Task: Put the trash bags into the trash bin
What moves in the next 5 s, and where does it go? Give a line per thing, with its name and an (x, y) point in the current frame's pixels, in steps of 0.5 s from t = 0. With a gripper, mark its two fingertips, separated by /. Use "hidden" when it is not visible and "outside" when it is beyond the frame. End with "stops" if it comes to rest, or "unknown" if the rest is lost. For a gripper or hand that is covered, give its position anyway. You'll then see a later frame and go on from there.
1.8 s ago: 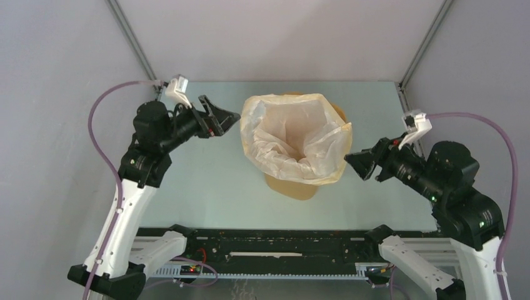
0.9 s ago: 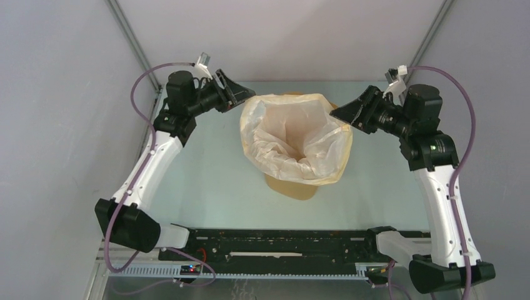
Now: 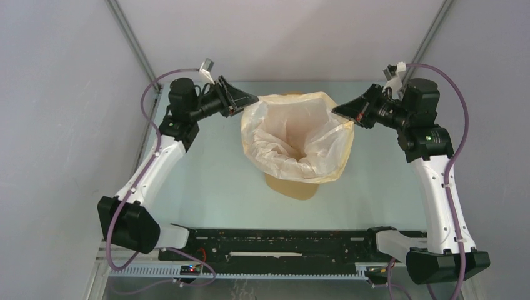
robot's left gripper: (254, 102)/(257, 98) (263, 91)/(263, 91) (266, 94)/(266, 94) (259, 121)/(261, 118) (237, 126)/(248, 112) (235, 144)/(240, 133) (238, 153)/(241, 140) (243, 156)/(244, 149) (252, 157)/(253, 152) (252, 163)/(255, 158) (248, 163)/(258, 151)
robot's right gripper: (335, 109)/(335, 109) (340, 97)/(340, 97) (347, 102)/(347, 102) (342, 125)/(342, 125) (349, 126)/(366, 136) (335, 164)/(345, 170) (330, 162)/(332, 165) (330, 176)/(330, 176) (328, 178)/(328, 178) (339, 173)/(342, 175) (339, 155)/(346, 159)

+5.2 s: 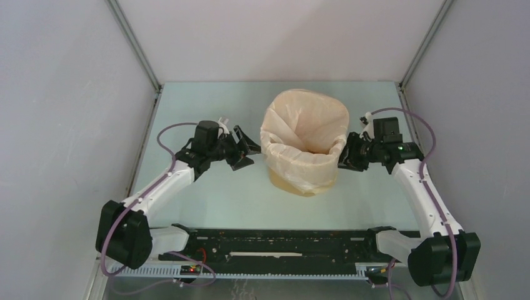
translucent trash bag: (304, 141) (308, 143) (307, 143) (306, 143) (305, 142) (304, 140) (303, 139) (303, 139) (296, 138) (260, 137) (261, 137)
yellow trash bin: (302, 144) (307, 145) (306, 145) (306, 145) (304, 144) (303, 143) (302, 143) (302, 142) (295, 142) (261, 142) (262, 141)
robot's left gripper: (254, 162)/(264, 151) (253, 169)/(266, 158) (245, 165)/(260, 155) (240, 166)/(255, 157) (233, 169)/(249, 161) (235, 170)/(251, 162) (234, 171)/(249, 164) (240, 167)/(255, 159) (230, 173)/(245, 166) (220, 176)/(235, 169) (217, 176)/(231, 168)
robot's right gripper: (331, 162)/(338, 165) (345, 155)/(358, 161) (329, 112)/(348, 112) (289, 125)/(306, 123) (288, 123)/(306, 121) (286, 146)/(303, 142) (278, 152)/(296, 148) (288, 156)/(306, 151) (267, 163)/(282, 159) (238, 156)/(254, 149) (265, 162)/(282, 155)

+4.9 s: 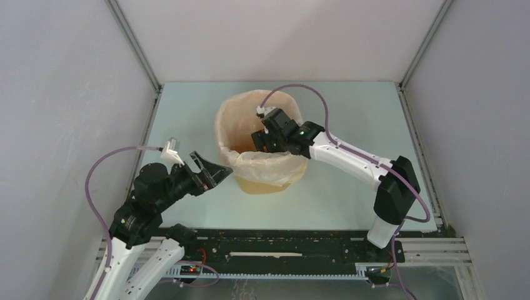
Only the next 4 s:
translucent trash bag: (261, 138) (263, 132) (263, 133) (261, 132) (253, 125) (221, 104) (200, 91) stops
yellow trash bin: (262, 142) (264, 138) (264, 138) (262, 137) (254, 131) (224, 110) (203, 98) stops
robot's left gripper: (217, 176)/(231, 168) (218, 170)/(231, 167) (275, 168)/(292, 181) (315, 167)/(332, 187) (288, 160)/(305, 178) (243, 139)/(263, 152) (247, 126)/(268, 134) (244, 89)/(261, 101) (156, 83)/(183, 84)
robot's right gripper: (261, 158)/(279, 151) (259, 139)/(278, 132) (296, 101)/(320, 96) (384, 131)/(412, 136) (382, 139)/(409, 145) (373, 139)/(398, 145) (368, 145)/(394, 151) (362, 142)/(385, 145) (383, 120)/(405, 118)

